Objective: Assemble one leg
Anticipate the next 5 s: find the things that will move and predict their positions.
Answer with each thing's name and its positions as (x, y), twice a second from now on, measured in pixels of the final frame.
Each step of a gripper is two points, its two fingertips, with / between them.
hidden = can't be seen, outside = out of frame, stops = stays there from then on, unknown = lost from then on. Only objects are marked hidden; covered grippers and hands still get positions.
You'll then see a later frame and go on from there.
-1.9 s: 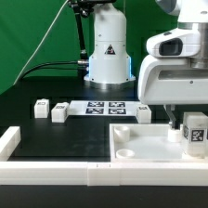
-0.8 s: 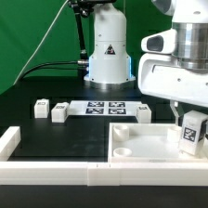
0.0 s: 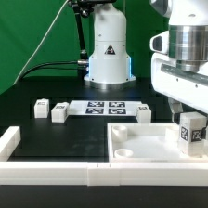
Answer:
gripper: (183, 125)/(205, 136) (177, 127)/outside (175, 131)/outside (174, 133)/outside (184, 132)/(200, 130) (182, 132)/(200, 133) (181, 131)/(196, 136) (183, 130)/(197, 137) (178, 131)/outside (174, 134)/outside (172, 137)/(206, 134)

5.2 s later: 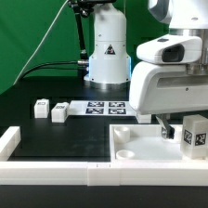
white table leg with tags: (195, 137) (189, 137) (191, 137) (193, 138) (195, 138) (195, 138) (195, 138) (193, 138) (189, 138) (188, 138) (194, 138)
gripper: (173, 138)/(206, 134) (181, 136)/(197, 135) (183, 134)/(200, 138) (187, 134)/(198, 139) (185, 132)/(204, 142) (175, 133)/outside (172, 136)/outside (174, 138)/(205, 135) (181, 137)/(198, 136) (178, 136)/(196, 138) (189, 133)/(202, 139)

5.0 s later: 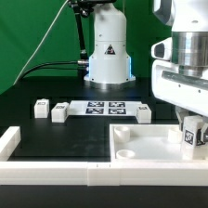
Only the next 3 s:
white table leg with tags: (194, 138) (195, 138) (195, 138) (195, 138) (194, 138) (194, 138) (186, 138)
white square tabletop: (160, 146) (160, 146) (160, 146) (160, 146) (159, 146) (159, 146) (154, 145)
gripper: (189, 133)/(202, 139) (187, 131)/(204, 141) (181, 131)/outside (175, 134)/outside (177, 136)/outside (184, 136)/(202, 136) (179, 135)/(196, 138)

